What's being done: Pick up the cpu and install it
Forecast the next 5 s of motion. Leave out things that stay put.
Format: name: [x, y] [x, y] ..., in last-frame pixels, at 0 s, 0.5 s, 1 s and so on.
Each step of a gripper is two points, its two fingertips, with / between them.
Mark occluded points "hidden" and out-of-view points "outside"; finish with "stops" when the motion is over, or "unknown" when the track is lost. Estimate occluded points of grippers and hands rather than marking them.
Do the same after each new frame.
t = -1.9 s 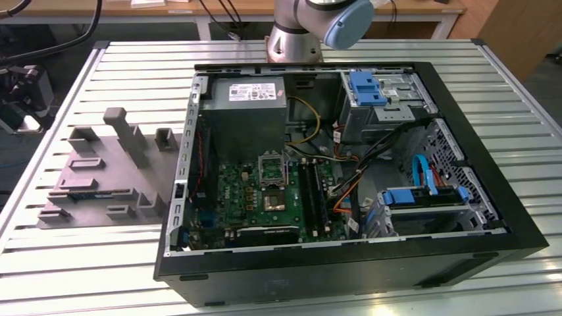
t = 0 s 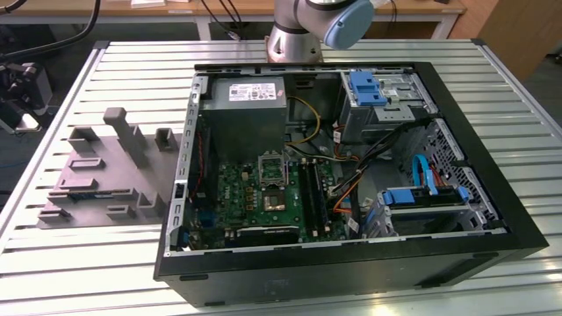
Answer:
gripper: [49, 128]/[24, 129] [49, 127]/[23, 128] [49, 127]/[23, 128] [48, 127]/[23, 128] [47, 125]/[21, 126] [44, 122]/[18, 123] [41, 118]/[14, 119] [37, 115]/[11, 116] [35, 112]/[8, 113] [34, 110]/[6, 111] [33, 109]/[5, 110]

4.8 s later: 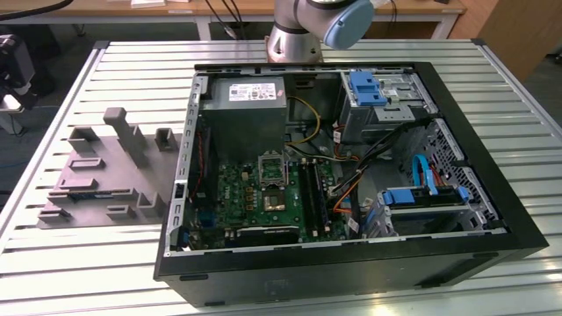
gripper: [33, 109]/[6, 110] [32, 109]/[5, 110] [32, 108]/[4, 109] [31, 107]/[3, 108] [27, 103]/outside [23, 99]/outside [21, 96]/outside [21, 96]/outside [21, 96]/outside [24, 96]/outside [30, 96]/[1, 97]

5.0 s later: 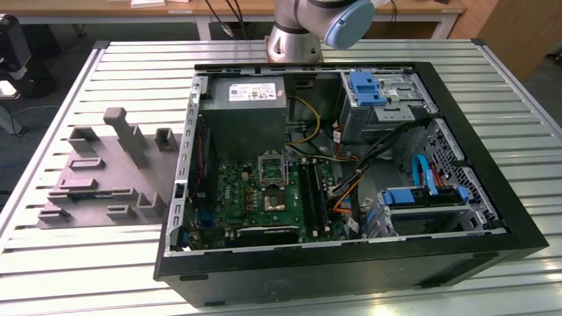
gripper: [30, 96]/[1, 97] [36, 95]/[7, 96] [36, 95]/[7, 96] [37, 95]/[9, 96] [39, 95]/[11, 96] [41, 95]/[13, 96] [43, 95]/[15, 96] [45, 95]/[17, 96] [47, 95]/[19, 96] stops

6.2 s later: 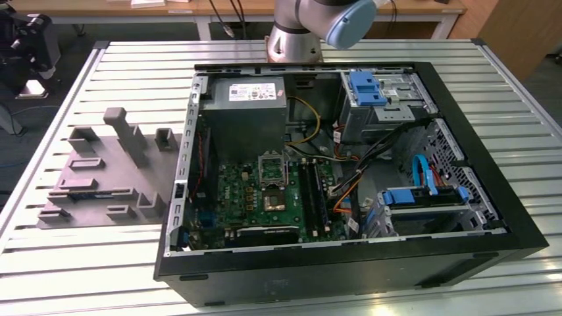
gripper: [56, 94]/[27, 95] [58, 94]/[29, 95] [60, 94]/[31, 95] [62, 94]/[33, 95] [63, 94]/[35, 95] [65, 94]/[36, 95] [66, 94]/[38, 95] [68, 94]/[39, 95] [69, 94]/[41, 95] stops

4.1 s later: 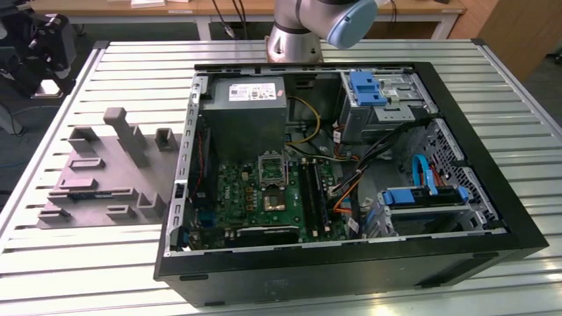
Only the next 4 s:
gripper: [69, 94]/[41, 95] [71, 94]/[43, 95] [73, 94]/[45, 95] [76, 94]/[47, 95] [78, 93]/[50, 94] [80, 93]/[52, 94] stops

